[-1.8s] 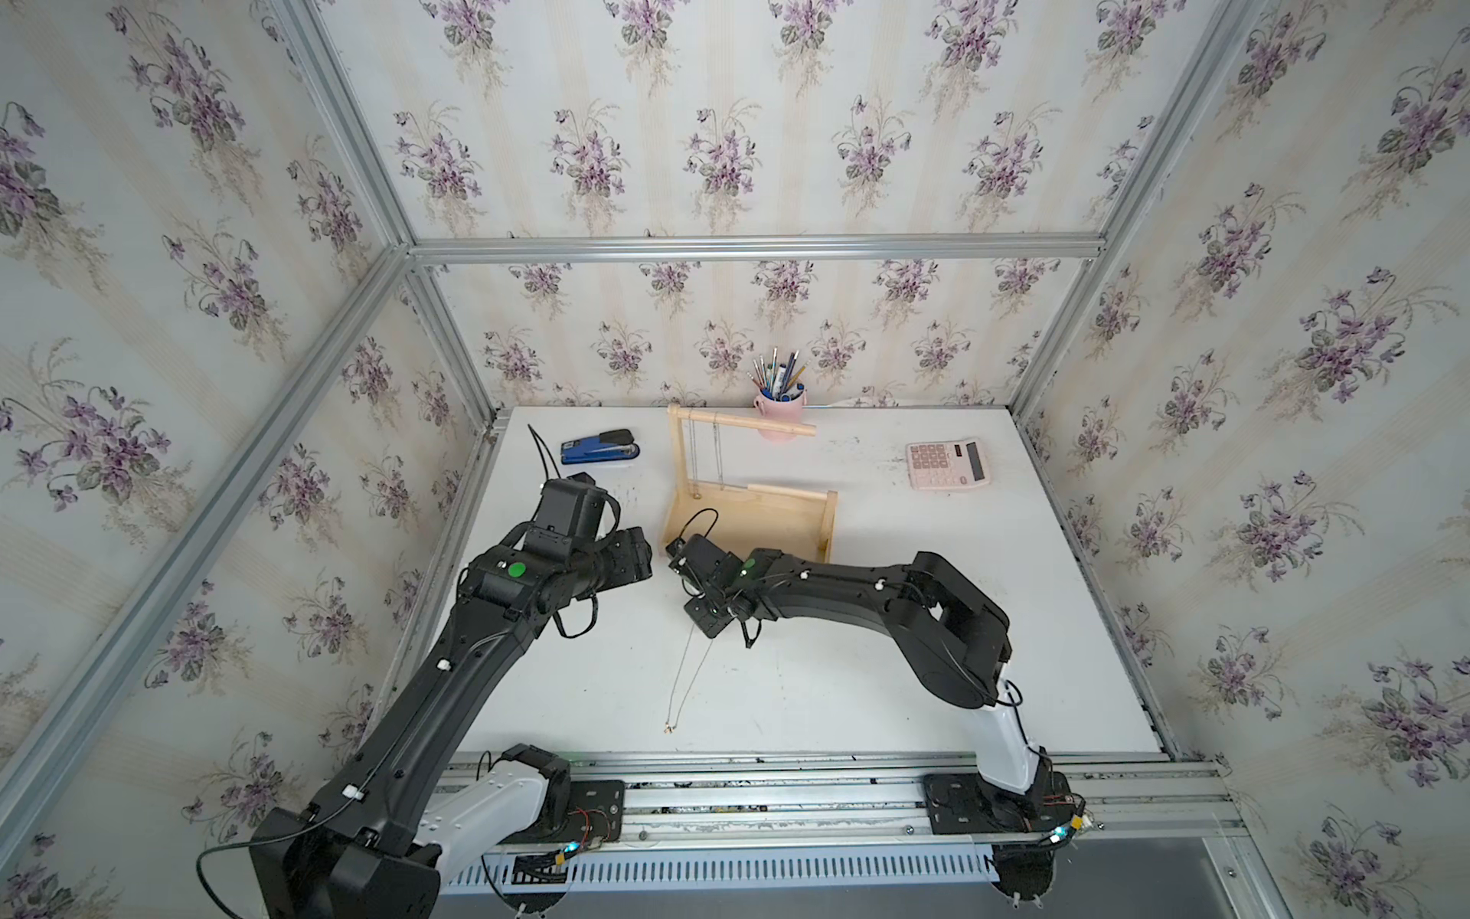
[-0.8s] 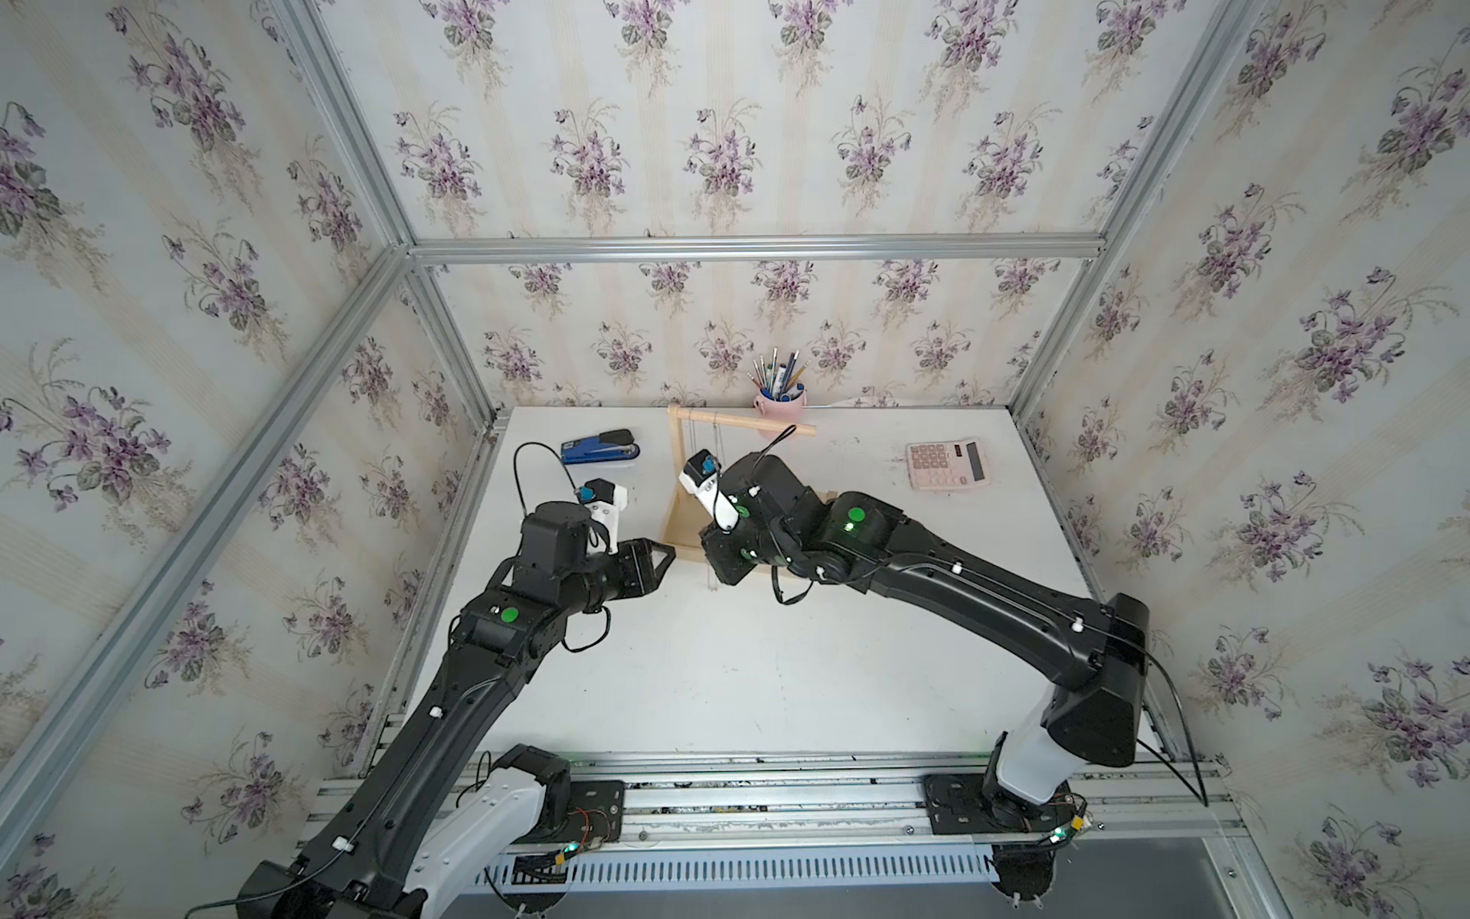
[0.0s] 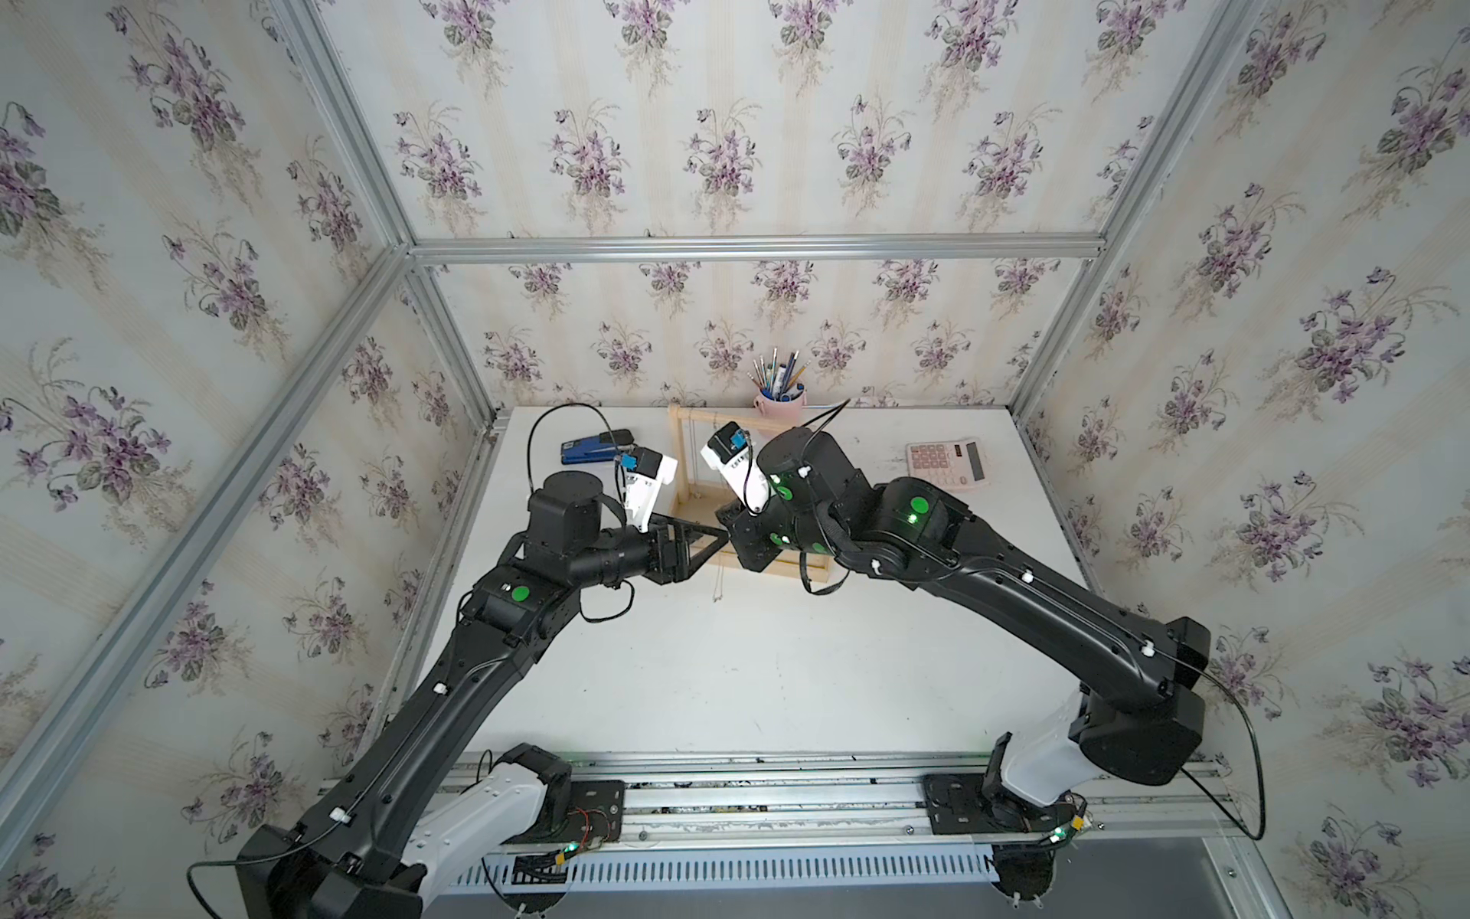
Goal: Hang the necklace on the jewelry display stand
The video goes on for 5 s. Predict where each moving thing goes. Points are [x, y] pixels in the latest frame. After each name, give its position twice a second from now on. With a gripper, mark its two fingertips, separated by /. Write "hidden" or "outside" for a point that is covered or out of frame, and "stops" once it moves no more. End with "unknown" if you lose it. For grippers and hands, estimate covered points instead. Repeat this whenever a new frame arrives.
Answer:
thin gold necklace: [721, 567] [726, 581] [735, 574] [744, 567] [746, 570] [753, 568] [776, 547] [792, 548] [797, 525] [808, 488] [817, 457]
robot's left gripper: [704, 530]/[726, 537] [705, 529]/[729, 537] [705, 522]/[730, 531] [711, 518]/[738, 527] [727, 522]/[758, 532] [750, 516]/[774, 524] [779, 517]/[789, 522] [796, 519]/[797, 520] [793, 496]/[793, 496] [808, 450]/[809, 450] [817, 414]/[817, 414]
robot's right gripper: [720, 516]/[721, 514] [725, 512]/[726, 511] [727, 519]/[728, 518] [727, 523]/[728, 522] [742, 526]/[743, 525] [753, 517]/[755, 516] [764, 512]/[766, 511] [772, 508]/[773, 507] [788, 492]/[789, 491] [805, 449]/[806, 448] [817, 414]/[819, 413]

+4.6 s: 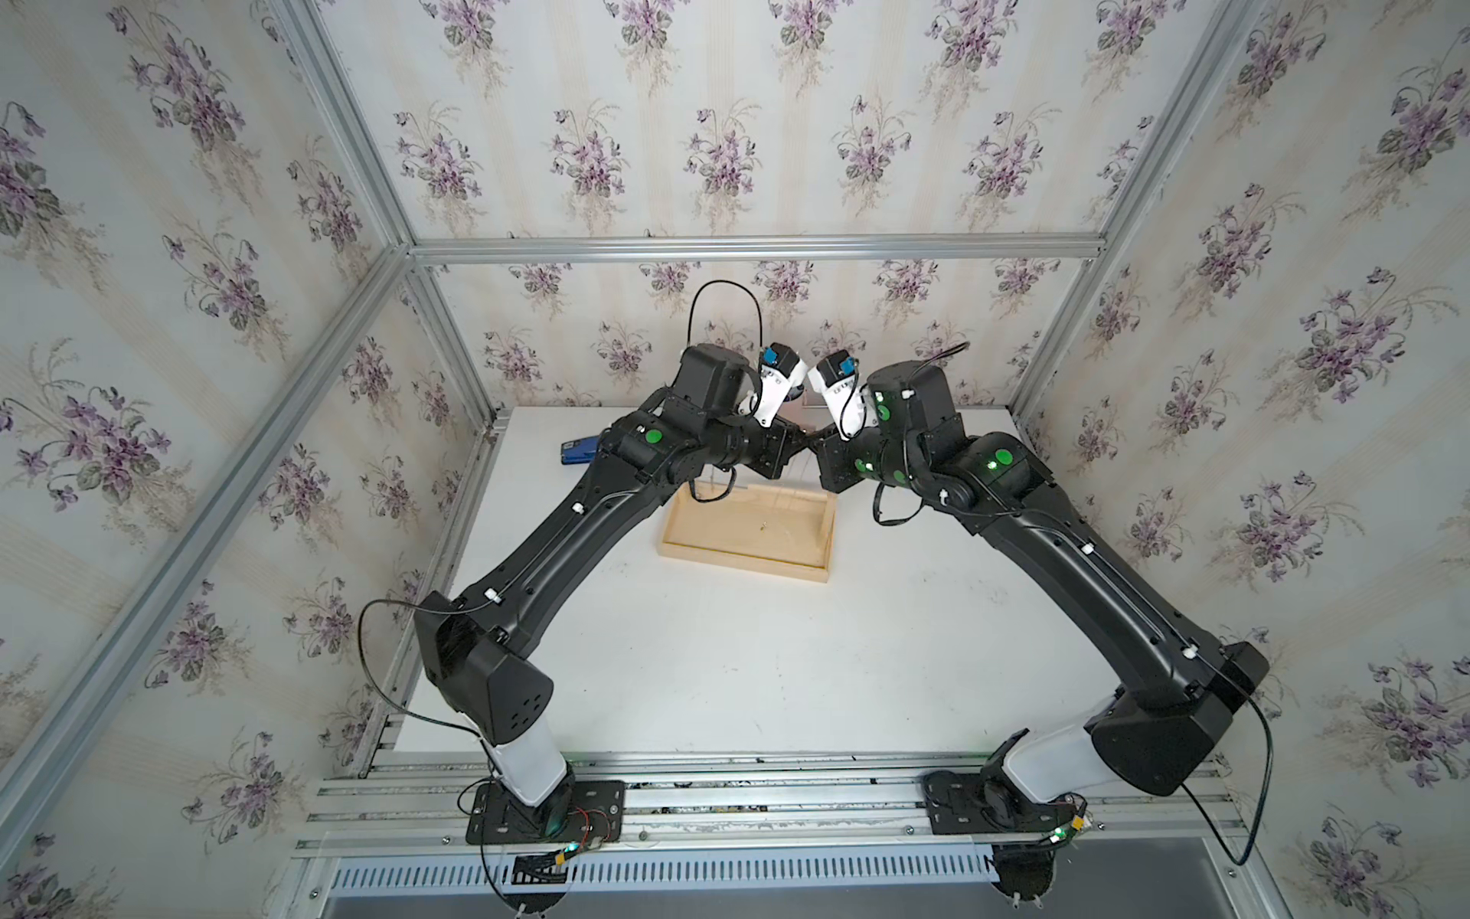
thin gold necklace: [811, 480] [818, 451] [825, 435] [821, 435] [814, 438] [808, 441] [803, 439] [798, 438] [789, 439] [762, 452] [740, 463]
robot's left gripper: [810, 442]/[811, 442] [819, 409]/[820, 409] [826, 394]/[826, 394] [821, 388]/[822, 388] [814, 391]/[815, 391] [827, 403]/[828, 403] [839, 415]/[840, 415] [832, 417]/[832, 417] [797, 415]/[798, 415] [768, 424]/[768, 424] [749, 424]/[750, 424]
robot's right gripper: [807, 441]/[809, 440] [819, 409]/[820, 409] [828, 393]/[829, 393] [823, 387]/[824, 387] [817, 391]/[818, 390] [829, 387]/[830, 387] [836, 370]/[837, 369] [828, 375]/[829, 374] [791, 379]/[792, 378] [755, 394]/[756, 394] [735, 406]/[735, 405]

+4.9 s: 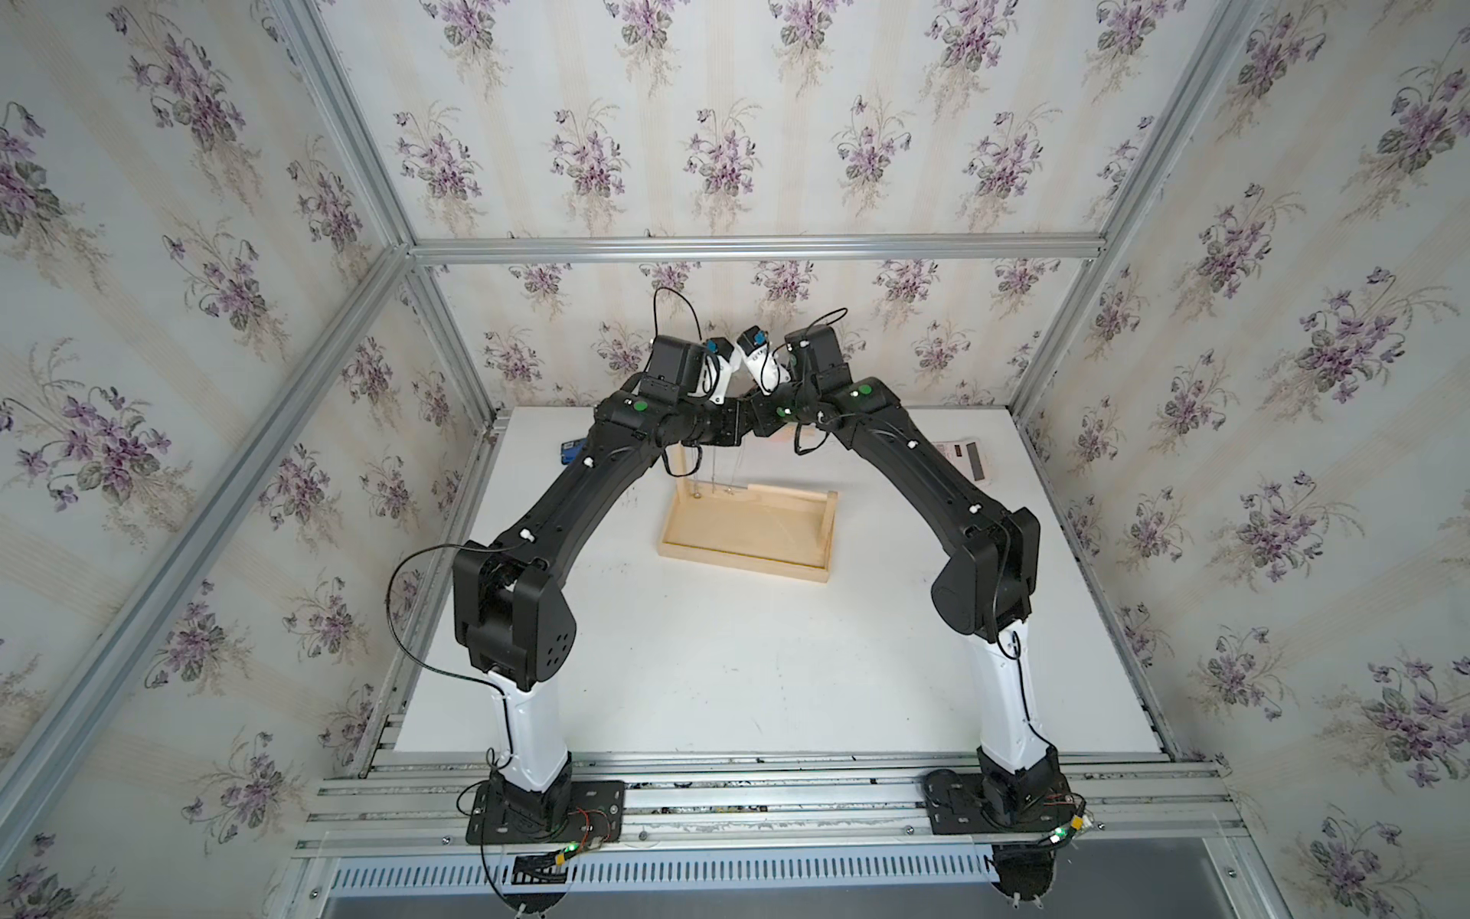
thin gold necklace: [740, 462] [742, 468] [745, 474] [748, 478] [762, 474] stops
robot's left gripper: [751, 424]/[752, 424] [753, 435]/[754, 435] [755, 435]/[759, 435] [748, 434]/[767, 435] [736, 414]/[771, 416] [734, 420]/[769, 422] [702, 426]/[742, 425] [659, 440]/[699, 431] [656, 448]/[695, 439] stops
robot's right gripper: [737, 403]/[738, 403] [739, 406]/[740, 406] [747, 405]/[749, 404] [750, 410]/[760, 403] [770, 394]/[781, 388] [770, 399]/[780, 393] [760, 409]/[769, 403] [725, 502]/[732, 496] [740, 546]/[746, 542] [752, 563]/[762, 557] [774, 570]/[787, 562]

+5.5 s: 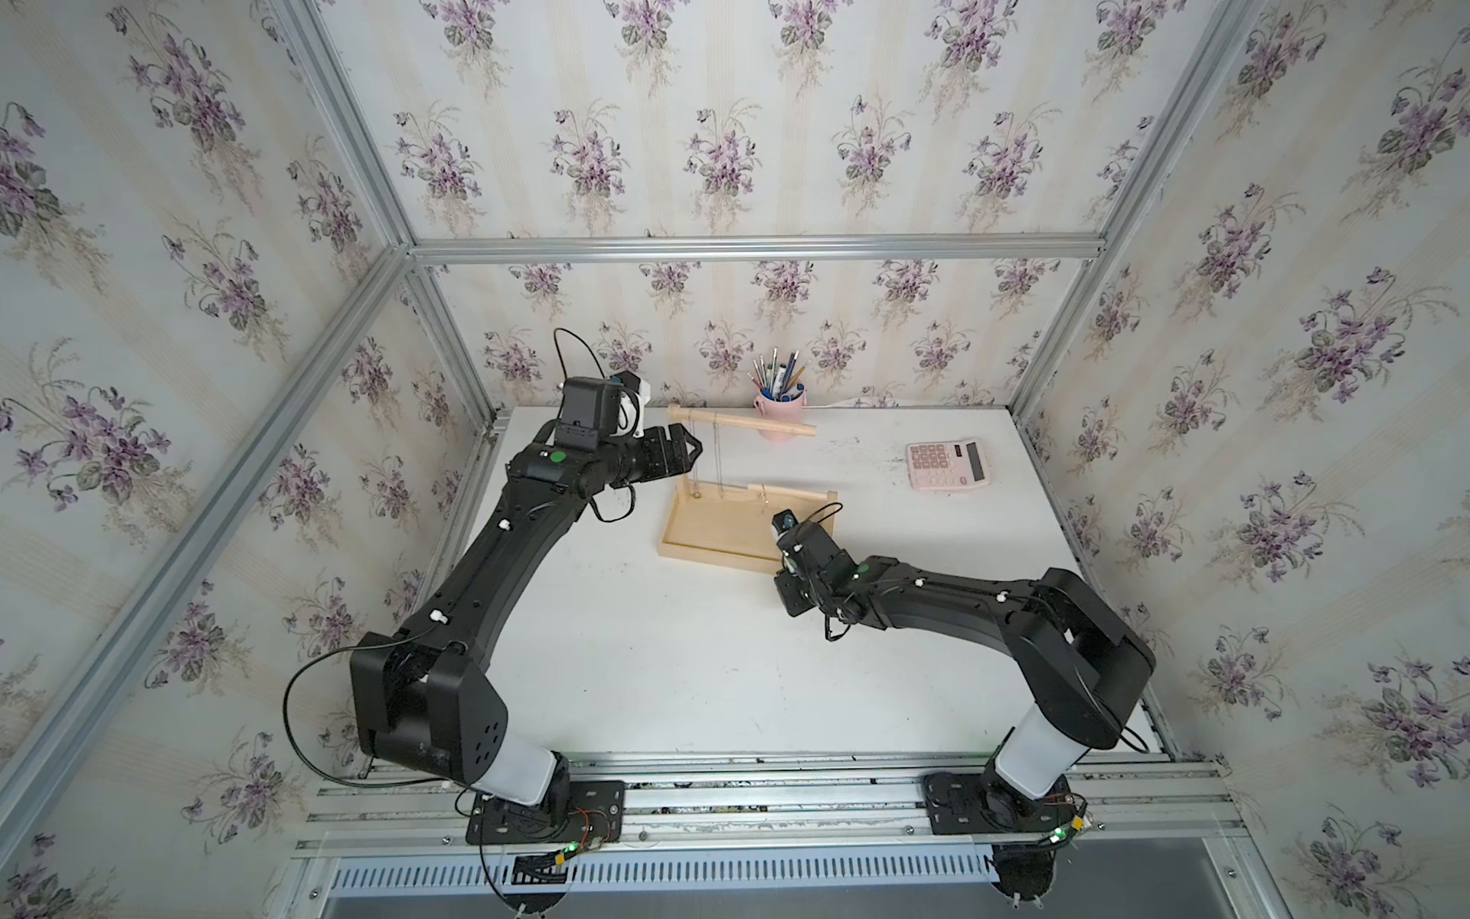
robot's left gripper: [657, 458]/[700, 448] [717, 503]/[725, 501] [749, 533]/[769, 528] [767, 541]/[784, 538] [786, 532]/[787, 531] [792, 491]/[792, 491] [789, 472]/[789, 472] [758, 509]/[786, 497] [780, 511]/[798, 496] [799, 515]/[806, 508] [804, 505]/[804, 505]
robot's right gripper: [783, 580]/[800, 572] [776, 571]/[792, 564] [776, 569]/[791, 562] [775, 577]/[790, 569] [776, 575]/[790, 568] [775, 548]/[792, 540] [788, 534]/[803, 527] [794, 525]/[810, 518] stops

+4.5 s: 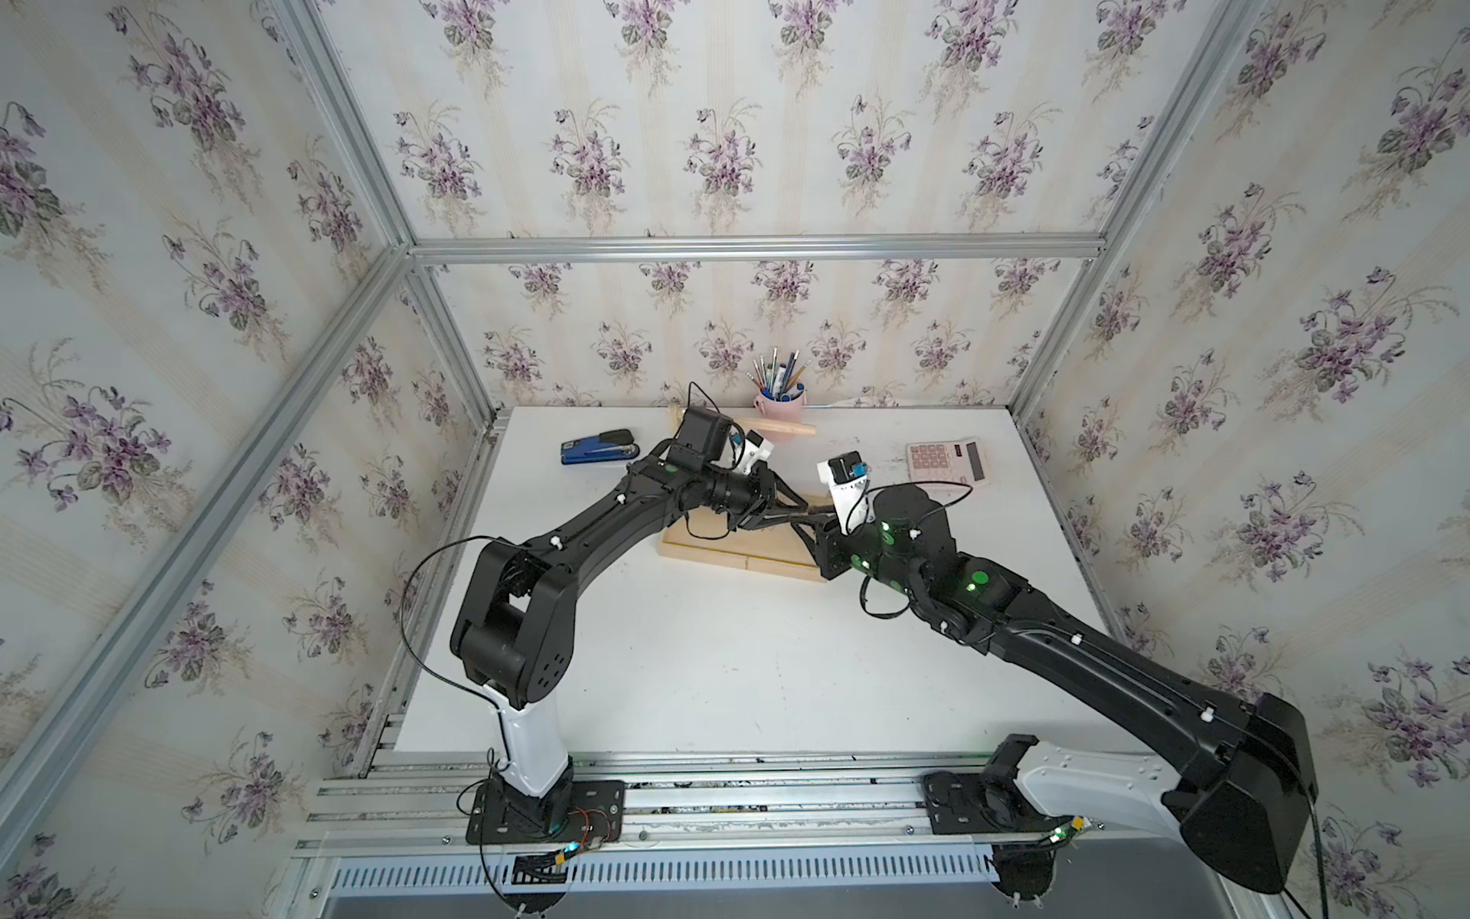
robot's left gripper: [799, 515]/[806, 508] [804, 505]/[804, 505] [787, 454]/[788, 454] [780, 388]/[780, 388] [776, 367]/[777, 366] [780, 345]/[780, 345] [781, 328]/[781, 328] [779, 320]/[779, 320] [779, 314]/[780, 314] [779, 314]/[779, 313] [782, 335]/[782, 334]
robot's right gripper: [793, 519]/[808, 511] [795, 519]/[811, 511] [779, 471]/[798, 462] [774, 436]/[804, 421] [805, 451]/[839, 440] [795, 464]/[834, 452] [760, 440]/[801, 426] [756, 396]/[788, 385] [772, 348]/[779, 345] [782, 309]/[788, 306] [769, 329]/[778, 325]

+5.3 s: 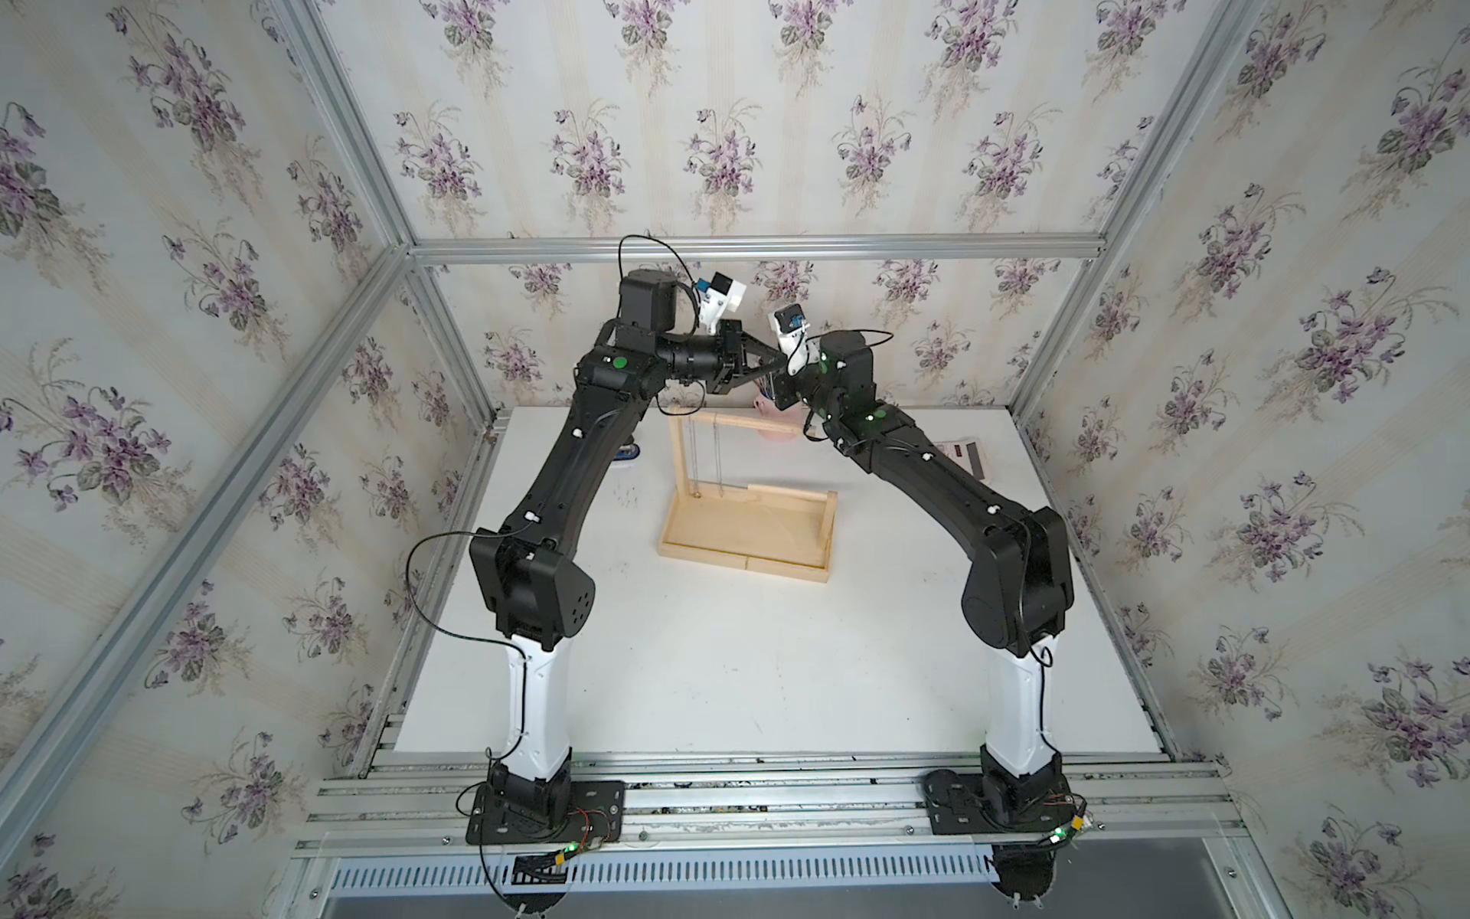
robot's left gripper: [785, 358]/[785, 358] [780, 348]/[781, 348] [782, 346]/[782, 345] [781, 380]/[782, 380] [763, 453]/[764, 452] [761, 461]/[761, 461] [770, 391]/[770, 391] [782, 387]/[783, 387] [778, 309]/[778, 309] [775, 272]/[775, 271] [779, 260]/[779, 260]
robot's right gripper: [759, 357]/[778, 346] [766, 396]/[793, 379] [782, 442]/[809, 424] [800, 470]/[827, 456] [804, 484]/[832, 472] [804, 485]/[831, 474] [803, 487]/[830, 477] [806, 487]/[833, 477] [808, 499]/[835, 491] [802, 512]/[827, 505] [800, 514]/[825, 507]

